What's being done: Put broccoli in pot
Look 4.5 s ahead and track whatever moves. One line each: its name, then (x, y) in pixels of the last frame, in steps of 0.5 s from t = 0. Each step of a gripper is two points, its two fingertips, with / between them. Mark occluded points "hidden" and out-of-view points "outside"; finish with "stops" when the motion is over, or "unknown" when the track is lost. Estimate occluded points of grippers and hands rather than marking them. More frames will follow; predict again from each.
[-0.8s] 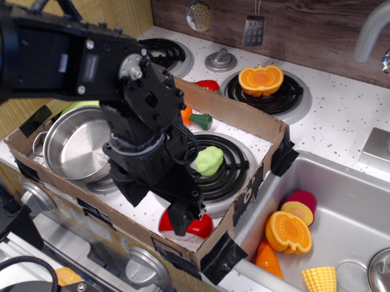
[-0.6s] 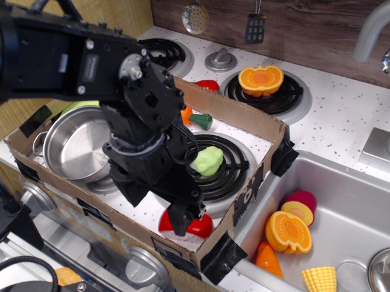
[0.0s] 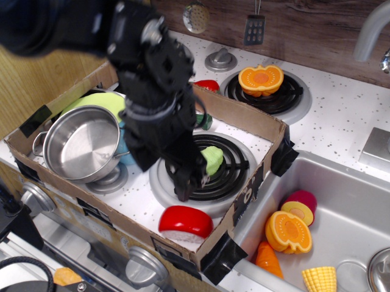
light green toy broccoli: (208, 161) (208, 161) (208, 161) (208, 161) (207, 162) (192, 122) (149, 116) (103, 126) (82, 151) (87, 166)
black robot gripper: (144, 170)/(184, 200) (163, 148)/(197, 177) (176, 151)/(206, 177) (186, 155)/(210, 177) (194, 159)/(213, 177) (180, 122)/(198, 137) (138, 116)/(156, 130) (91, 127)/(109, 142) (63, 117)/(85, 141) (63, 105)/(89, 135)

